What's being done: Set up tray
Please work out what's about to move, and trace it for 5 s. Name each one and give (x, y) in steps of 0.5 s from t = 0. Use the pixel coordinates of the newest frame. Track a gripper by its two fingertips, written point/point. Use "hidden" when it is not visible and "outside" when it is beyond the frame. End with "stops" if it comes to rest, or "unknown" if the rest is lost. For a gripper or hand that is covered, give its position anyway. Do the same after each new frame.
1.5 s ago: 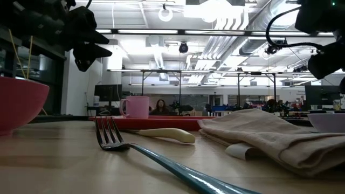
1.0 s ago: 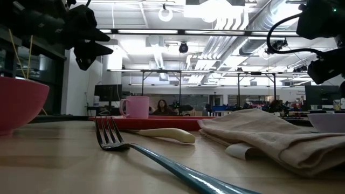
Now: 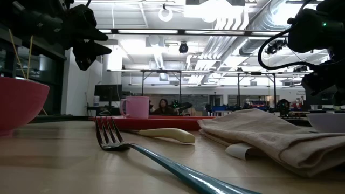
lavender plate: (342, 123) (342, 116) (342, 109) (332, 45) (305, 33) (241, 38) (204, 46) (181, 60) (179, 82) (176, 101) (171, 106)
robot's left gripper: (111, 51)/(107, 38) (110, 53)/(106, 40) (111, 53)/(105, 41) (107, 56)/(102, 43) (106, 47)/(100, 35) (95, 44)/(89, 34) (90, 51)/(82, 43) (89, 51)/(80, 44) stops
robot's right gripper: outside outside outside outside (331, 55)/(331, 55) (267, 59)/(267, 59) (229, 62)/(229, 62) (209, 62)/(209, 62) (210, 80)/(210, 80) (207, 97)/(207, 97) (202, 106)/(202, 106)

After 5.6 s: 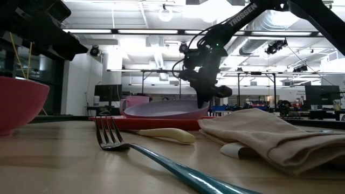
robot's left gripper: (87, 51)/(77, 44) (87, 52)/(77, 44) (86, 51)/(76, 43) (85, 52)/(75, 44) (85, 52)/(74, 45) (80, 49)/(67, 39) (71, 38)/(56, 22) (70, 30)/(57, 10) (68, 32)/(61, 10) (71, 36)/(69, 15) (59, 31)/(59, 9)
robot's right gripper: (199, 108)/(199, 108) (197, 108)/(197, 108) (199, 115)/(199, 115) (194, 114)/(194, 114) (194, 114)/(197, 116) (195, 99)/(199, 101) (202, 77)/(205, 79) (207, 58)/(209, 60) (227, 55)/(229, 58) (233, 46)/(234, 50) (240, 47)/(240, 51)

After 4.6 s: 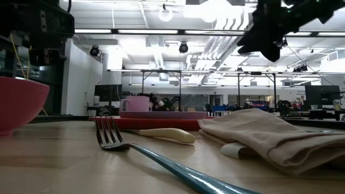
robot's left gripper: (69, 36)/(68, 15) (55, 30)/(55, 8) (33, 50)/(38, 29) (26, 54)/(31, 33) (32, 45)/(35, 24) (35, 38)/(38, 23) (26, 63)/(28, 54) (23, 65)/(25, 57) (23, 64)/(25, 57) (22, 64)/(22, 56) (30, 70)/(32, 63)
robot's right gripper: (236, 46)/(237, 50) (240, 48)/(241, 53) (249, 39)/(249, 44) (261, 34)/(261, 39) (261, 34)/(261, 38) (261, 37)/(262, 41) (265, 33)/(266, 37) (277, 31)/(277, 35) (265, 47)/(265, 51) (263, 58)/(263, 61) (263, 56)/(262, 60)

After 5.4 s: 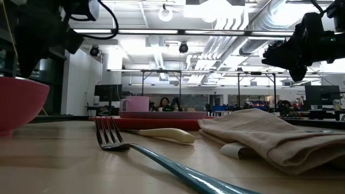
pink bowl: (5, 106) (5, 106) (5, 106) (5, 106) (9, 105) (17, 95) (51, 52) (108, 30) (144, 48) (160, 72) (163, 88)
robot's left gripper: (24, 78)/(23, 73) (16, 79)/(9, 75) (10, 89)/(1, 87) (13, 95)/(5, 94) (12, 95)/(12, 95) (9, 86)/(9, 86) (40, 46)/(40, 46) (85, 33)/(85, 33) (123, 45)/(123, 45) (139, 68)/(139, 68) (139, 82)/(139, 82)
robot's right gripper: (263, 57)/(263, 61) (263, 57)/(262, 60) (263, 55)/(262, 59) (263, 54)/(262, 59) (263, 53)/(262, 57) stops

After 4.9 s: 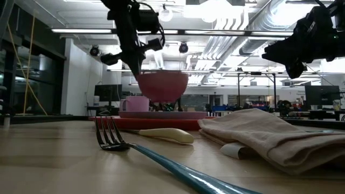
pink bowl: (163, 86) (162, 96) (161, 98) (160, 100) (163, 105) stops
robot's left gripper: (139, 80)/(139, 80) (140, 87)/(140, 87) (139, 88)/(139, 88) (138, 90)/(138, 90) (139, 97)/(139, 97) (137, 98)/(140, 97) (136, 98)/(141, 97) (136, 97)/(141, 96) (140, 85)/(144, 84) (134, 45)/(138, 44) outside
robot's right gripper: (264, 51)/(263, 55) (264, 51)/(263, 55) (264, 51)/(263, 55) (264, 51)/(263, 55) (264, 52)/(263, 56) (264, 52)/(263, 56) (264, 52)/(263, 56) (265, 51)/(263, 56) (265, 51)/(263, 56) (272, 44)/(269, 50) (280, 33)/(276, 41)

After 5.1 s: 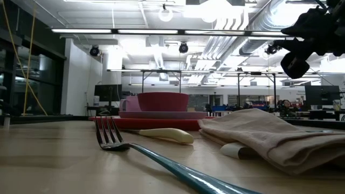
beige cloth napkin: (274, 140) (274, 140) (274, 140) (274, 140) (274, 140) (274, 140) (274, 140) (274, 140) (274, 140) (268, 133) (262, 124)
robot's left gripper: outside (96, 17)/(101, 14) (94, 49)/(100, 46) (92, 69)/(96, 66) (87, 49)/(90, 45) (82, 53)/(84, 48) (83, 51)/(85, 47) (83, 51)/(85, 47) (82, 52)/(84, 47) (81, 53)/(83, 49) (80, 54)/(82, 50)
robot's right gripper: (282, 33)/(277, 40) (281, 49)/(277, 57) (276, 86)/(273, 93) (266, 88)/(264, 95) (260, 87)/(259, 94) (264, 85)/(263, 92) (262, 87)/(261, 98) (255, 100)/(255, 114) (249, 108)/(250, 123) (251, 113)/(251, 121) (252, 114)/(252, 114)

